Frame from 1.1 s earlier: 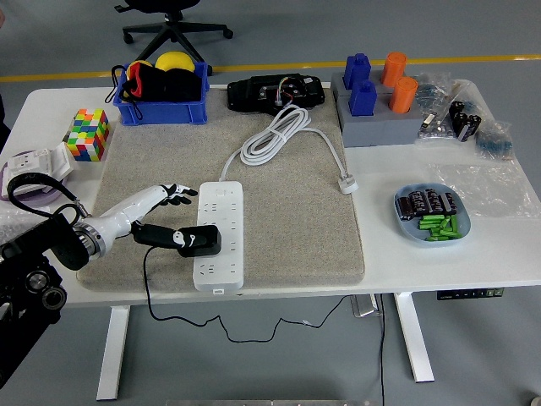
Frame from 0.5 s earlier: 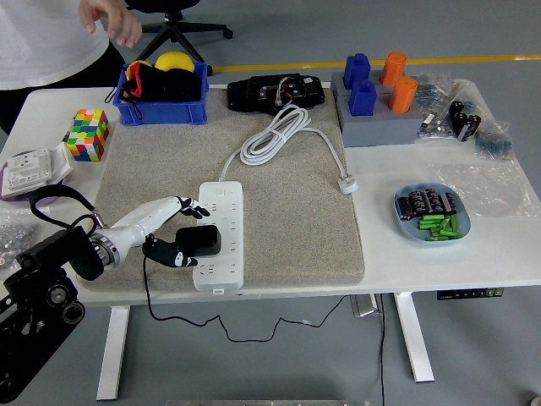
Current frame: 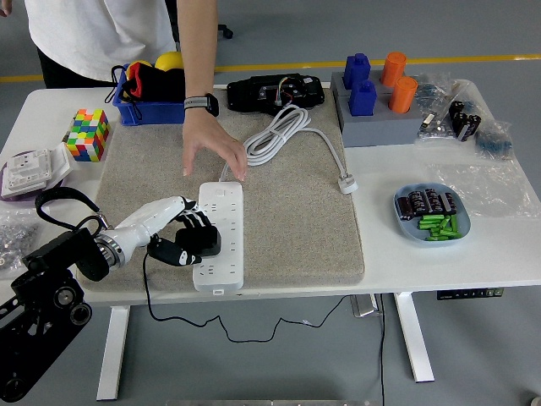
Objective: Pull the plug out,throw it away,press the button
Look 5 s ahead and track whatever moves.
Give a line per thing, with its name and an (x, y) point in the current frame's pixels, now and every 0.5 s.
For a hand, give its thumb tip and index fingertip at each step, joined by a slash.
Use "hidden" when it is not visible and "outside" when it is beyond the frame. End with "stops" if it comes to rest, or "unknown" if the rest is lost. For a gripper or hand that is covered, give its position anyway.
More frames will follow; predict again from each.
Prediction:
black power adapter: (199, 241) (203, 240) (205, 240) (191, 197) (153, 200) (162, 211) (152, 230) stops
white and black robot hand: (201, 259)/(210, 225) (207, 256)/(212, 221) (209, 257)/(208, 224) (194, 212)/(189, 183) (159, 215)/(151, 186) (168, 222)/(168, 184) (175, 210)/(175, 161) (195, 197)/(198, 161) (208, 194)/(219, 183) (208, 192)/(222, 195) (209, 194)/(224, 197)
human hand on the left: (8, 13)/(3, 16) (24, 25)/(17, 30) (27, 35)/(21, 39) (30, 35)/(25, 40) (27, 36)/(22, 41) (31, 41)/(26, 48) (36, 43)/(30, 50) (34, 44)/(36, 52) (29, 44)/(38, 53) stops
human hand on the right: (186, 174)/(239, 178) (197, 194)/(238, 195) (197, 195)/(238, 195) (204, 190)/(238, 196) (199, 189)/(239, 195) (215, 185)/(241, 196) (215, 184)/(244, 199) stops

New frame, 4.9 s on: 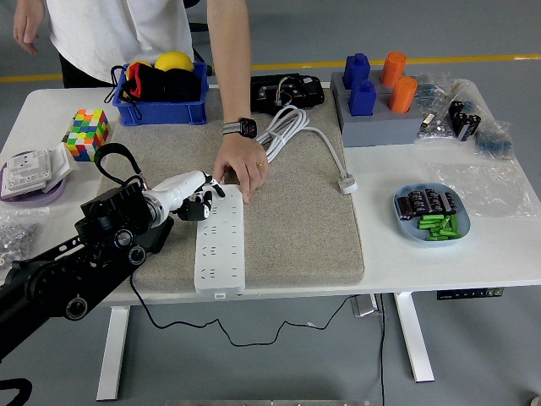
white and black robot hand: (210, 193)/(224, 196) (208, 196)/(223, 199) (209, 172)/(224, 167) (164, 186)/(161, 152) (150, 178)/(127, 152) (148, 179)/(124, 149) (138, 163)/(114, 132) (139, 170)/(116, 140) (136, 172)/(114, 141) (138, 173)/(117, 144) (139, 174)/(119, 144)
human hand on the right: (215, 184)/(247, 201) (215, 185)/(247, 202) (215, 184)/(247, 201) (127, 110)/(151, 110) (13, 61)/(24, 63) outside outside outside outside outside outside

